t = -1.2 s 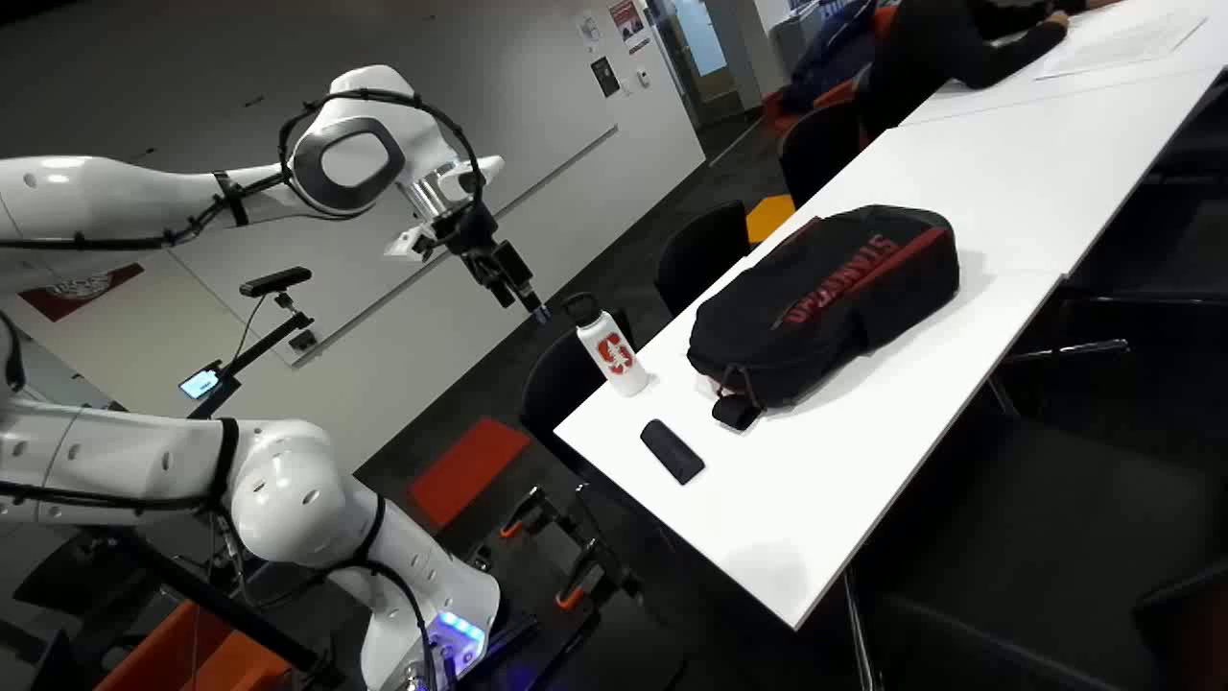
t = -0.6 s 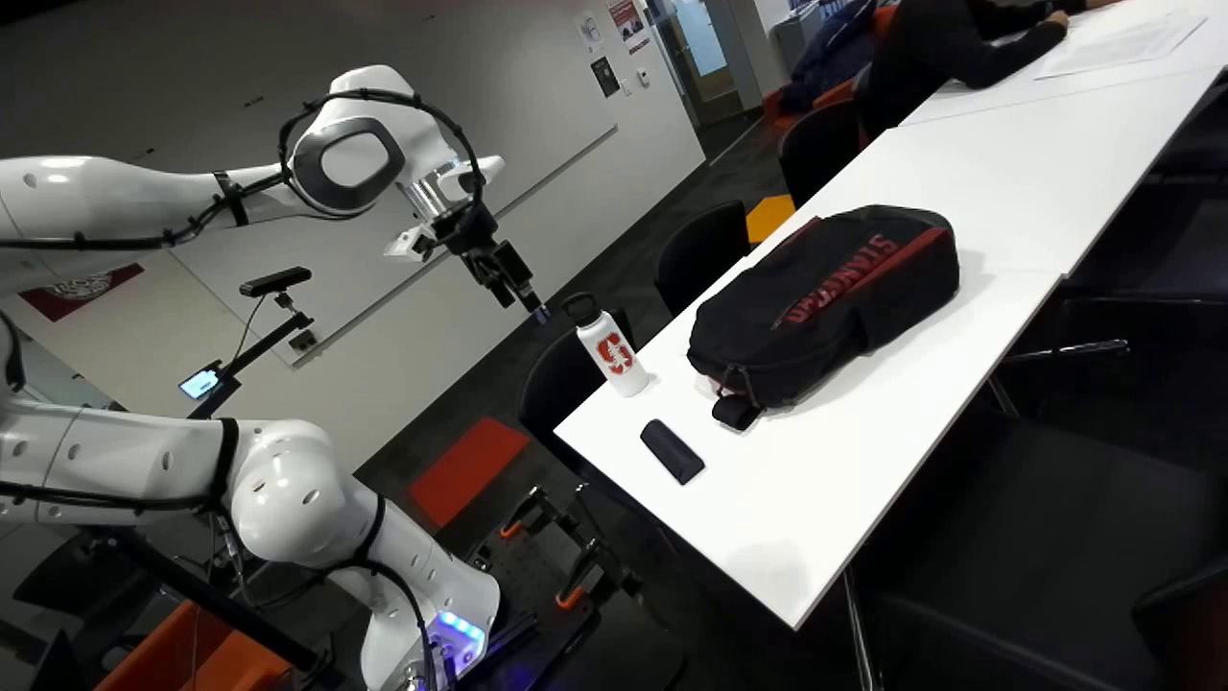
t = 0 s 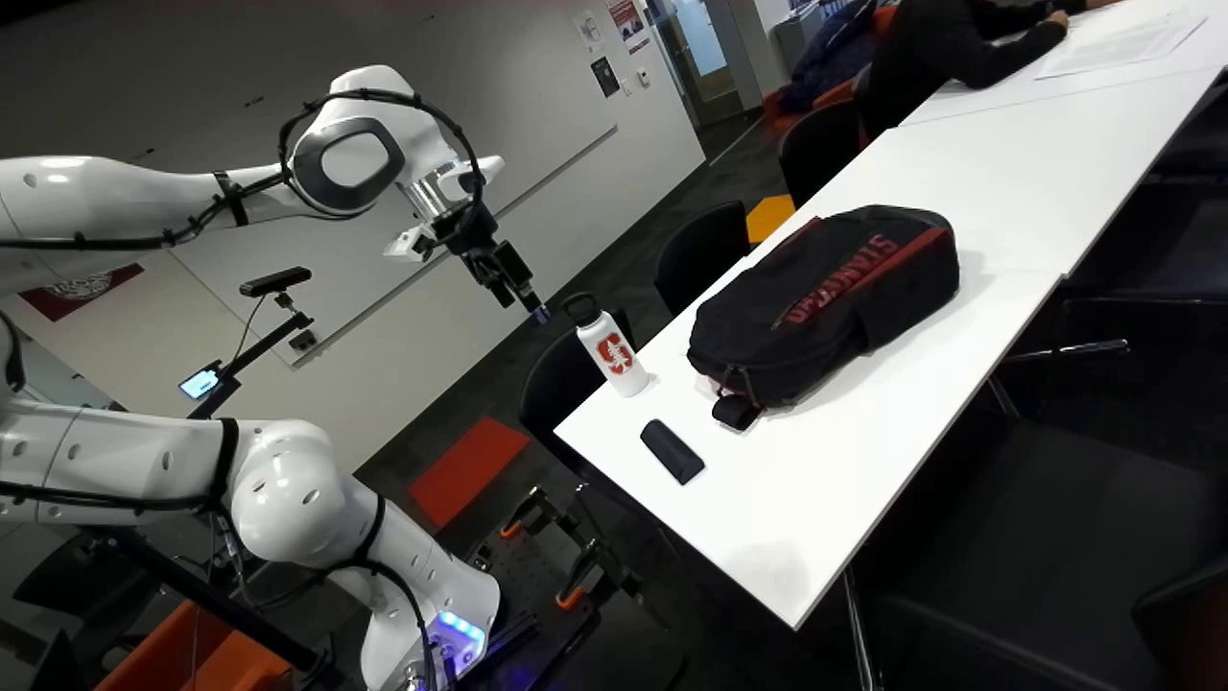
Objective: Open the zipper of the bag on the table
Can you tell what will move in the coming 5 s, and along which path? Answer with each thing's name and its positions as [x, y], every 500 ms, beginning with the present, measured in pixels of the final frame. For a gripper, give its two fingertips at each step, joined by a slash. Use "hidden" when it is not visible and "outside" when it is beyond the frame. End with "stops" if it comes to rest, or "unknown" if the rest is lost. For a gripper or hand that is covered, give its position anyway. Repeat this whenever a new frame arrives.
gripper: [538, 306]/[513, 304] [585, 307]/[560, 302] [661, 375]/[637, 365] [670, 389]/[647, 380] [674, 390]/[654, 382] [698, 385]/[682, 376] [701, 409]/[686, 398] [703, 401]/[689, 391] [715, 399]/[701, 388] [726, 399]/[713, 387] [730, 397]/[724, 391]

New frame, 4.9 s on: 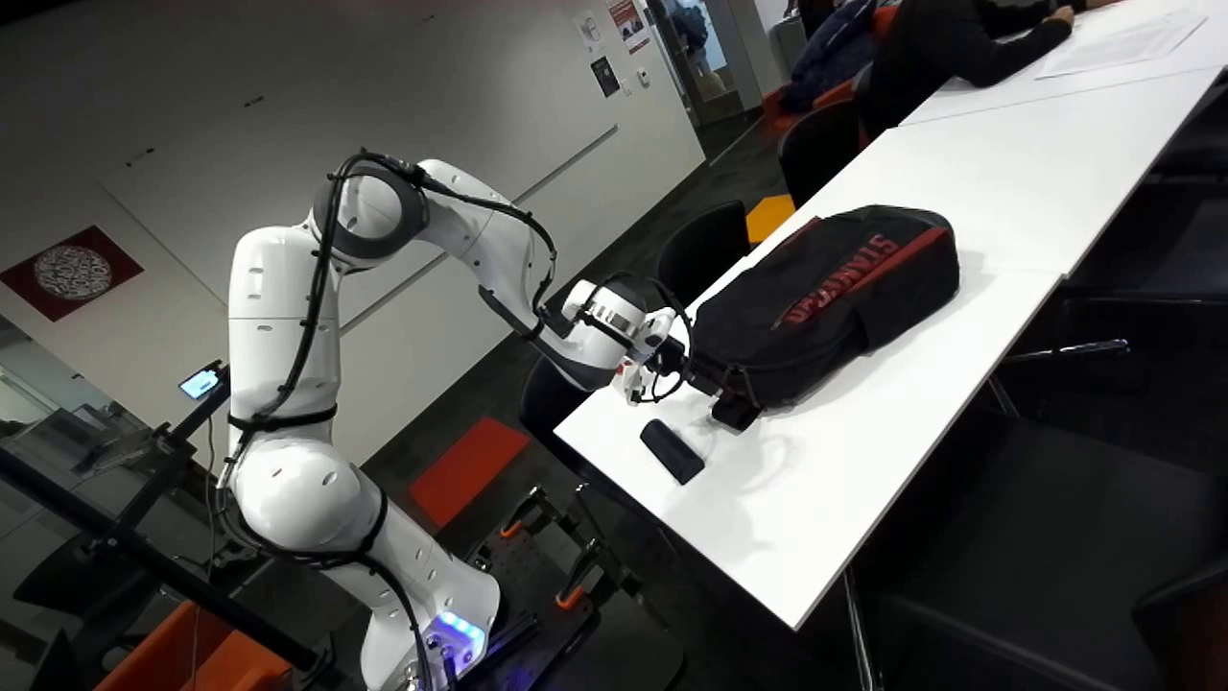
black Stanford backpack: [823, 307] [823, 307] [818, 307] [813, 307] [808, 307] [802, 305] stops
gripper: [730, 398]/[722, 390] [725, 395]/[725, 395] [708, 394]/[707, 394] [684, 375]/[683, 375] [668, 372]/[668, 371] [655, 356]/[654, 356] [647, 345]/[646, 345] [648, 344]/[647, 345] [649, 345]/[648, 345] [647, 337]/[646, 337] [646, 325]/[645, 325]

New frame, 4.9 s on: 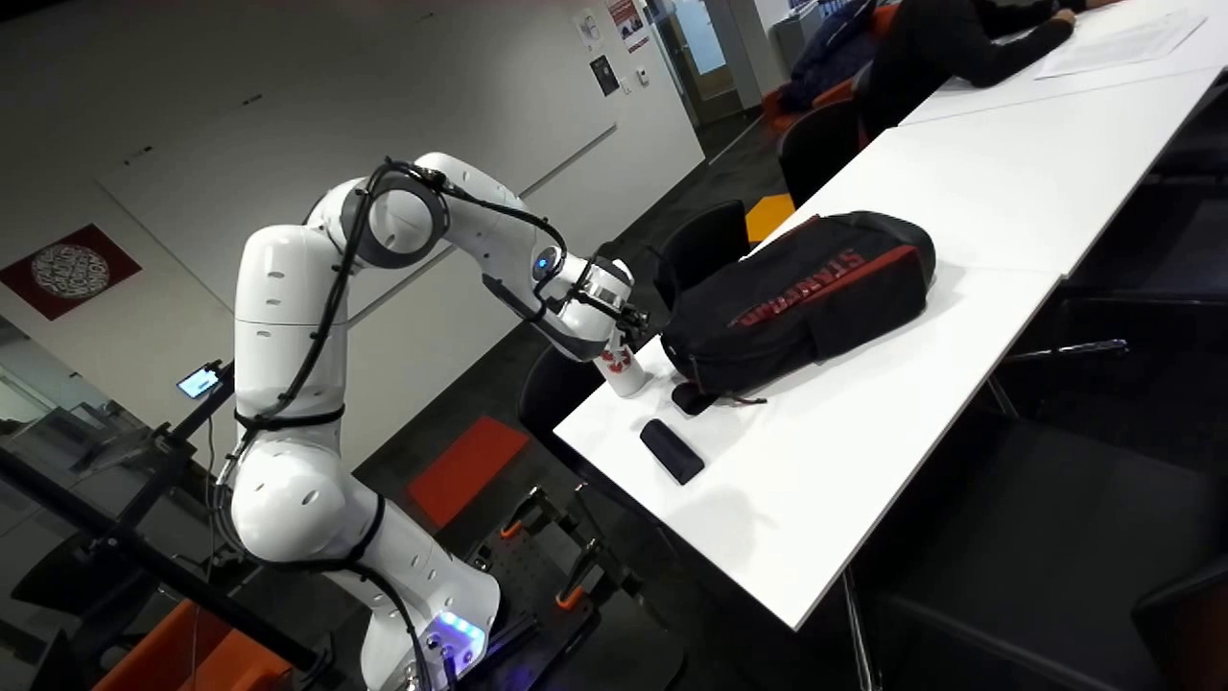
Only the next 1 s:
gripper: [644, 330]/[643, 329] [646, 318]/[642, 317] [656, 296]/[633, 295]

